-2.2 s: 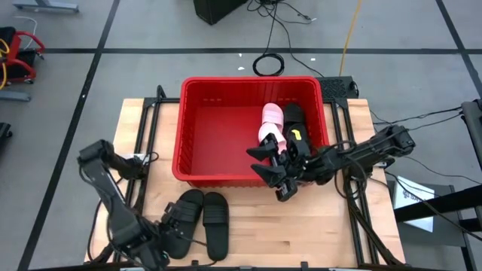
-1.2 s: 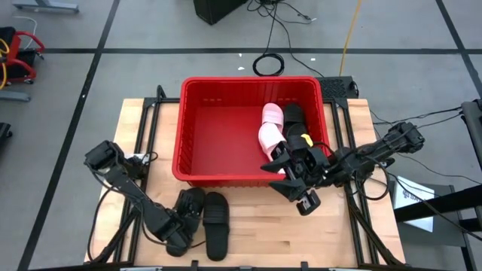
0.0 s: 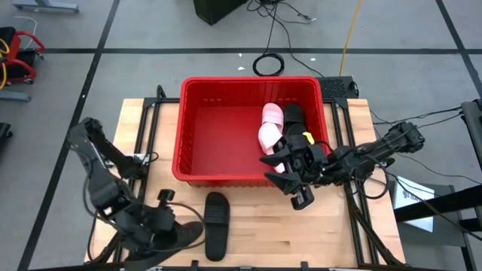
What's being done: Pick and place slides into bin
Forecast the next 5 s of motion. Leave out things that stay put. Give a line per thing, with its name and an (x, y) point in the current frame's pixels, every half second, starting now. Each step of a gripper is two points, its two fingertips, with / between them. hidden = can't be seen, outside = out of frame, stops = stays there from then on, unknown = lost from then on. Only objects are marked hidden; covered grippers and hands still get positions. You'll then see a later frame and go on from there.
black slide sandal: (163, 247) (170, 240) (200, 166) (213, 132) (224, 130) (234, 128) (241, 127) (246, 126) (247, 125) (246, 126) (244, 127)
robot's left gripper: (179, 227)/(179, 228) (190, 215)/(190, 215) (203, 141)/(203, 141) (215, 111)/(215, 111) (226, 109)/(226, 109) (236, 113)/(236, 113) (244, 112)/(244, 112) (251, 110)/(251, 110) (250, 107)/(250, 109) (249, 104)/(249, 111) (248, 114)/(249, 122)
robot's right gripper: (266, 171)/(262, 158) (292, 154)/(287, 140) (317, 137)/(312, 123) (307, 115)/(309, 104) (307, 104)/(312, 94) (311, 100)/(317, 91) (311, 100)/(316, 91) (310, 101)/(315, 92) (310, 101)/(315, 92) (311, 105)/(315, 96) (312, 111)/(315, 102)

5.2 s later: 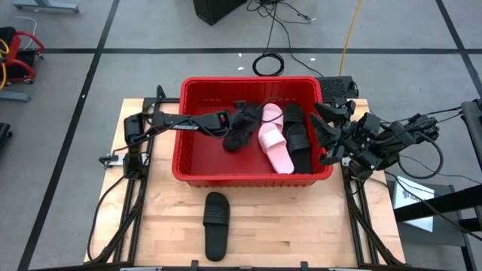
black slide sandal: (242, 127) (242, 127) (242, 127) (242, 127) (242, 127) (244, 128) (249, 131) stops
robot's left gripper: (253, 113)/(254, 122) (233, 119)/(233, 128) (228, 133)/(228, 141) (238, 140)/(238, 148) (226, 134)/(227, 142) (234, 140)/(236, 147) (242, 141)/(244, 148) (244, 142)/(246, 150) (237, 141)/(239, 148) (243, 149)/(245, 156) (232, 146)/(233, 154)

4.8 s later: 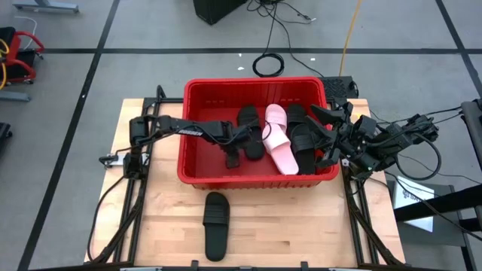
robot's left gripper: (235, 146)/(237, 154) (233, 137)/(233, 146) (227, 141)/(226, 151) (218, 176)/(216, 188) (215, 211)/(213, 223) (218, 225)/(216, 236) (224, 217)/(223, 228) (226, 213)/(225, 224) (222, 209)/(221, 219) (220, 208)/(219, 211) (219, 218)/(219, 218)
robot's right gripper: (308, 114)/(312, 104) (307, 115)/(311, 105) (306, 116)/(310, 106) (298, 124)/(301, 115) (292, 129)/(294, 120) (285, 140)/(287, 130) stops

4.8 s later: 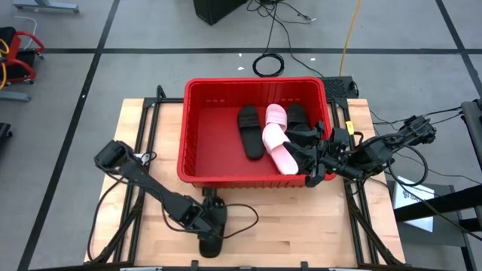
black slide sandal: (212, 226) (204, 244) (209, 227) (218, 167) (228, 156) (237, 146) (244, 144) (250, 148) stops
robot's left gripper: (220, 212)/(220, 212) (218, 228)/(218, 228) (224, 208)/(224, 209) (227, 145)/(227, 145) (231, 120)/(231, 120) (241, 123)/(241, 123) (254, 137)/(254, 138) (256, 139)/(256, 139) (257, 133)/(257, 134) (256, 135)/(256, 141) (256, 136)/(256, 146)
robot's right gripper: (285, 140)/(286, 131) (285, 141)/(286, 131) (289, 134)/(291, 124) (295, 116)/(298, 107) (297, 102)/(301, 94) (300, 94)/(305, 88) (299, 96)/(304, 89) (298, 97)/(303, 90) stops

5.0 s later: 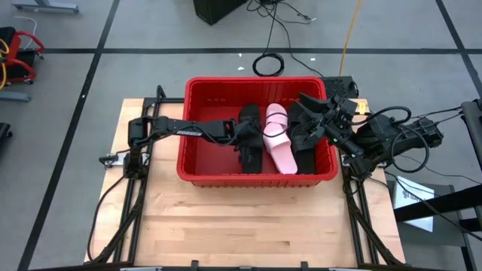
robot's left gripper: (256, 136)/(256, 146) (258, 139)/(258, 150) (251, 128)/(252, 140) (227, 113)/(229, 127) (211, 107)/(213, 120) (185, 93)/(187, 105) (184, 95)/(185, 106) (180, 93)/(183, 105) (169, 114)/(167, 126) (148, 118)/(145, 130) (139, 116)/(137, 128)
robot's right gripper: (295, 99)/(300, 93) (294, 101)/(299, 94) (292, 104)/(296, 97) (310, 106)/(311, 97) (335, 94)/(335, 85) (336, 95)/(335, 86) (339, 95)/(337, 86) (358, 105)/(353, 96) (363, 121)/(357, 112) (385, 127)/(379, 117) (378, 130)/(371, 120)

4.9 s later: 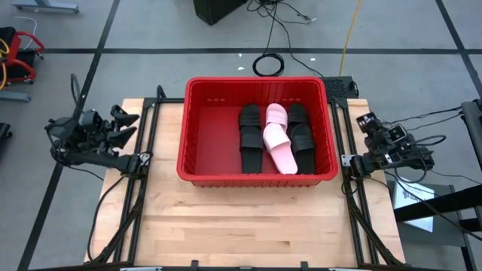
robot's left gripper: (138, 116)/(135, 128) (141, 117)/(138, 128) (145, 117)/(143, 127) (162, 133)/(158, 145) (178, 149)/(173, 159) (184, 154)/(179, 163) (184, 159)/(179, 169) stops
robot's right gripper: (380, 129)/(374, 120) (368, 136)/(362, 127) (358, 136)/(353, 127) (358, 136)/(353, 127) (358, 136)/(353, 127) (326, 148)/(323, 139) (307, 156)/(307, 148) (306, 157)/(307, 148) (314, 151)/(314, 142) stops

